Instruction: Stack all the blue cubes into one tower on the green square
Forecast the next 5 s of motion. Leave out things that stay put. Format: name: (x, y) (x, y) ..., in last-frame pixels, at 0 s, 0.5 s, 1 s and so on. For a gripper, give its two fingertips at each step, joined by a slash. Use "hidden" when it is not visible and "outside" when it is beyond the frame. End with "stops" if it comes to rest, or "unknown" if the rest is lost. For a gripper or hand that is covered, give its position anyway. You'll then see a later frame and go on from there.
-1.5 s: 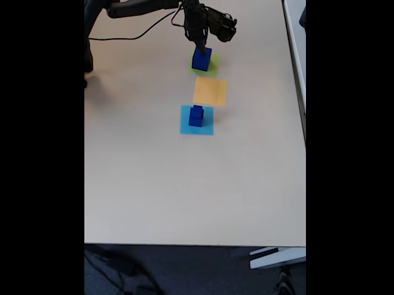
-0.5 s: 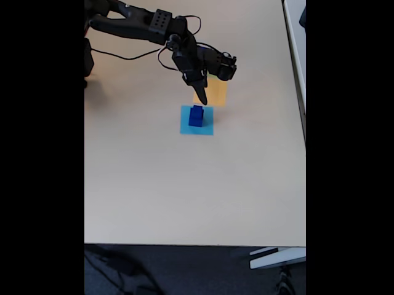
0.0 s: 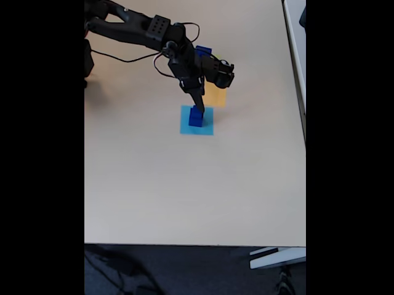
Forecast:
small blue cube: (198, 111) (198, 111) (198, 111) (198, 111) (198, 110) (205, 101) (215, 86) (219, 79) (215, 84) (211, 84) (208, 85)
gripper: (204, 96)/(204, 110) (200, 104)/(199, 118) (200, 104)/(199, 116) (199, 105)/(198, 117) (199, 105)/(198, 110) (204, 98)/(204, 103) (221, 78)/(221, 83) (219, 80)/(218, 85) (216, 81)/(216, 86) (213, 81)/(212, 85) (208, 83)/(208, 88)

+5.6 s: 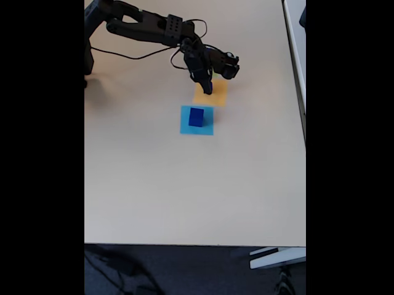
gripper: (211, 84)/(211, 92) (223, 73)/(224, 84) (229, 58)/(231, 68) (228, 45)/(229, 55) (225, 32)/(225, 42) (215, 44)/(214, 53) (212, 40)/(212, 49) (207, 42)/(207, 50) (206, 44)/(207, 53) (204, 48)/(204, 56) (202, 51)/(203, 59)

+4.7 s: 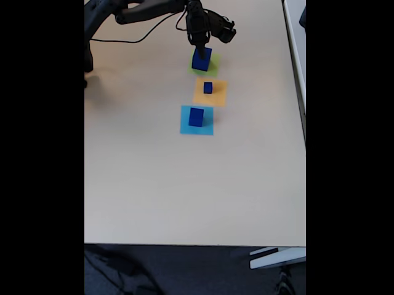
gripper: (203, 50)/(203, 58) (202, 52)/(202, 60) (201, 53)/(202, 62) (202, 52)/(202, 61) (203, 54)/(204, 62) (202, 54)/(203, 58) (203, 54)/(203, 56) (211, 65)/(212, 66) (213, 78)/(213, 79) (213, 78)/(213, 79) (209, 81)/(209, 83)

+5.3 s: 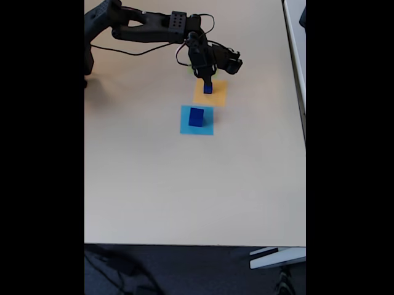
gripper: (209, 81)/(210, 82) (209, 81)/(210, 82) (209, 81)/(210, 83) (209, 82)/(210, 84) (209, 82)/(210, 85) (209, 82)/(210, 86) (222, 69)/(223, 74) (220, 78)/(223, 92) (212, 88)/(214, 107) (206, 96)/(207, 116) (199, 103)/(199, 123)

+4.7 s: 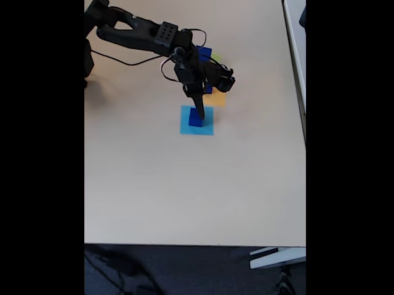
medium blue cube: (196, 117) (196, 117) (196, 117) (196, 117) (197, 117) (202, 103) (211, 81) (211, 56) (205, 47) stops
gripper: (202, 98)/(203, 118) (198, 105)/(198, 125) (199, 106)/(199, 126) (196, 109)/(196, 128) (195, 111)/(196, 122) (196, 110)/(196, 118) (208, 82)/(208, 90) (210, 45)/(210, 54) (205, 39)/(204, 47) (201, 43)/(200, 51) (203, 42)/(201, 50)

